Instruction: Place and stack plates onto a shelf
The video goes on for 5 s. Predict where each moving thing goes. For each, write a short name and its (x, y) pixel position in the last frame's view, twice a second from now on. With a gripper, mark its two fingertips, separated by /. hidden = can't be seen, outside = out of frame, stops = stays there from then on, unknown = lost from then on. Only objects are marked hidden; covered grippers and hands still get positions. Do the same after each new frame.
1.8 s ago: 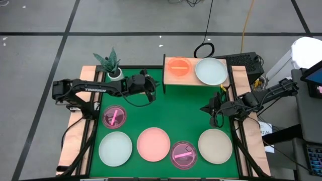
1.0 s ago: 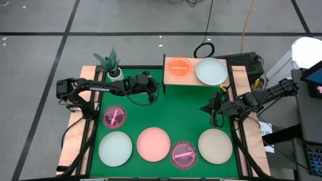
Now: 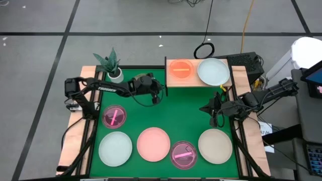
robot's left gripper: (164, 86)/(164, 88) (154, 84)/(154, 86) (144, 90)/(145, 92) (142, 96)/(142, 98) (140, 104)/(140, 106) (139, 103)/(139, 105) (139, 96)/(139, 98) (139, 92)/(139, 97) (137, 88)/(137, 94) (138, 89)/(138, 92) (139, 92)/(139, 92)
robot's right gripper: (199, 109)/(199, 109) (199, 110)/(199, 110) (198, 111)/(198, 111) (196, 111)/(196, 111) (195, 112)/(195, 112) (193, 115)/(193, 115) stops

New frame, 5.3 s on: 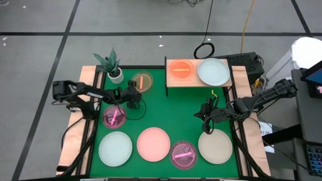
translucent orange plate: (142, 82) (147, 72) (152, 64) (164, 60) (182, 65) (183, 67) stops
robot's left gripper: (139, 91)/(139, 92) (144, 83)/(144, 83) (147, 75)/(147, 75) (158, 72)/(158, 72) (175, 76)/(175, 77) (177, 77)/(177, 77) (176, 76)/(176, 77) (176, 75)/(176, 77) (174, 78)/(174, 81) (155, 101)/(154, 104) (145, 106)/(144, 108)
robot's right gripper: (193, 115)/(193, 115) (193, 115)/(193, 115) (193, 115)/(193, 115) (193, 115)/(193, 115) (194, 119)/(194, 119) (194, 119)/(194, 119) (194, 119)/(194, 119) (194, 119)/(194, 119) (193, 119)/(193, 119) (179, 132)/(179, 131) (167, 152)/(165, 148)

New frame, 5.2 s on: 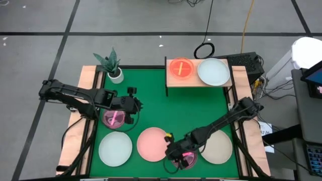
pink plate: (153, 144) (153, 144) (157, 140) (157, 139) (160, 130) (163, 121) (172, 101) (184, 85) (196, 75) (203, 69) (210, 66)
robot's right gripper: (167, 160)/(165, 156) (166, 158)/(164, 154) (165, 154)/(165, 154) (166, 153)/(164, 151) (164, 148)/(164, 148) (167, 136)/(167, 136) (176, 116)/(176, 116) (185, 101)/(185, 101) (193, 91)/(193, 91) (198, 84)/(198, 84) (205, 79)/(205, 79)

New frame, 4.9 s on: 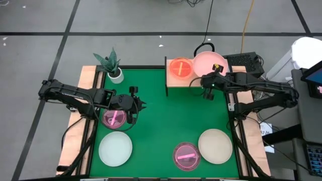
pink plate: (210, 66) (213, 68) (215, 69) (214, 70) stops
robot's left gripper: (147, 103)/(146, 106) (147, 104)/(147, 107) (147, 104)/(147, 107) (147, 104)/(147, 107) (147, 104)/(147, 107) (147, 104)/(147, 107) (151, 110)/(151, 113) (161, 127)/(160, 130) (169, 144)/(168, 146) (168, 146)/(166, 148) (168, 153)/(166, 155)
robot's right gripper: (203, 80)/(203, 80) (206, 81)/(206, 80) (207, 81)/(207, 81) (207, 81)/(207, 81) (207, 82)/(208, 79) (202, 87)/(204, 84) (193, 101)/(194, 97) (192, 104)/(193, 101) (192, 104)/(193, 101) (191, 105)/(192, 102) (190, 106)/(191, 103)

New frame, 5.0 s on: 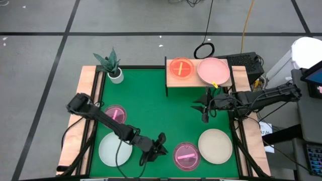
robot's left gripper: (168, 153)/(166, 155) (174, 157)/(170, 161) (173, 155)/(169, 158) (172, 153)/(168, 156) (176, 151)/(172, 153) stops
robot's right gripper: (190, 106)/(191, 103) (190, 107)/(191, 103) (191, 110)/(191, 106) (191, 110)/(191, 106) (191, 110)/(191, 106) (190, 109)/(190, 106) (186, 125)/(186, 123) (193, 156)/(192, 156) (200, 167)/(200, 166) (200, 165)/(200, 165) (200, 163)/(200, 163)

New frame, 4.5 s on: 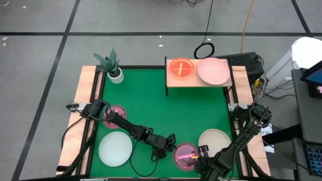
translucent purple plate: (187, 156) (186, 156) (185, 156) (184, 155) (182, 154) (182, 154) (182, 154) (182, 154) (182, 154) (183, 153) (182, 150)
robot's left gripper: (176, 149)/(172, 151) (176, 149)/(172, 151) (176, 150)/(172, 151) (175, 150)/(171, 152) (175, 151)/(171, 153) (174, 152)/(171, 153) (173, 153)/(170, 153) stops
robot's right gripper: (200, 165)/(200, 165) (200, 163)/(200, 163) (198, 161)/(198, 161) (195, 160)/(195, 160) (195, 159)/(195, 159) (196, 159)/(196, 159) (196, 159)/(196, 159) (196, 159)/(196, 159) (196, 159)/(196, 159) (198, 161)/(198, 161) (202, 152)/(202, 152)

